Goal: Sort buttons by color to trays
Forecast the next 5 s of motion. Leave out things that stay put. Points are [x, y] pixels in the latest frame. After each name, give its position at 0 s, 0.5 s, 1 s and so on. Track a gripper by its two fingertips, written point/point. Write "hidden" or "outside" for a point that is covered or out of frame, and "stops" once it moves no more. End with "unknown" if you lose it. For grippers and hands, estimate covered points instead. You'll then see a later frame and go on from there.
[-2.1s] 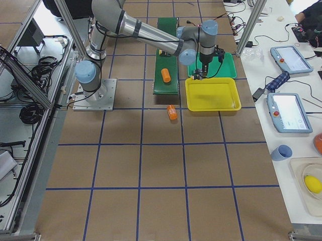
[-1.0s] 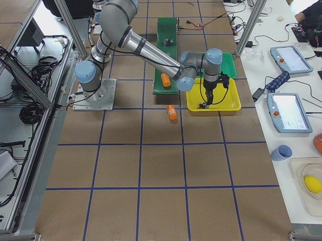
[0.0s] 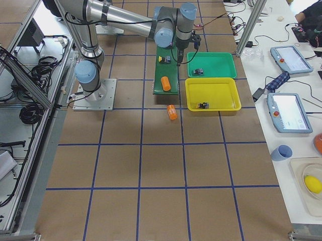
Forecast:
yellow-capped push button: [165, 60] [165, 62] [165, 64] [165, 66] [171, 69] [186, 76] [198, 83] [201, 94] stops
green-capped push button: hidden [168, 47] hidden hidden hidden hidden [168, 56] hidden [168, 59] [168, 60] [168, 62]
plain orange cylinder: [166, 83] [166, 86] [166, 93] [167, 100] [166, 106] [162, 109] [159, 111] stops
orange cylinder with white print: [172, 112] [172, 112] [173, 113] [174, 113] [175, 113] [178, 113] [181, 112] stops
robot's right gripper: [179, 56]/[179, 66] [172, 51]/[172, 60] [170, 55]/[170, 64] [168, 61]/[167, 69] [171, 66]/[171, 70] [187, 68]/[187, 72] [203, 81]/[203, 85] [205, 85]/[205, 90] [202, 73]/[202, 83] [183, 54]/[183, 63] [172, 53]/[172, 62]

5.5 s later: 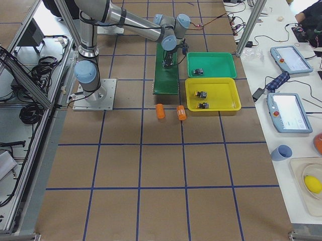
green-capped push button: [168, 64] [180, 62] [192, 60] [201, 59] [201, 60] stops
robot's right gripper: [166, 59]/[165, 67] [167, 63]/[167, 66] [185, 56]/[185, 59] [200, 59]/[201, 62] [201, 58]/[201, 63] [195, 48]/[196, 57] [183, 41]/[183, 50] [174, 33]/[173, 43] [171, 37]/[169, 46] [166, 36]/[165, 46] [165, 36]/[163, 46]

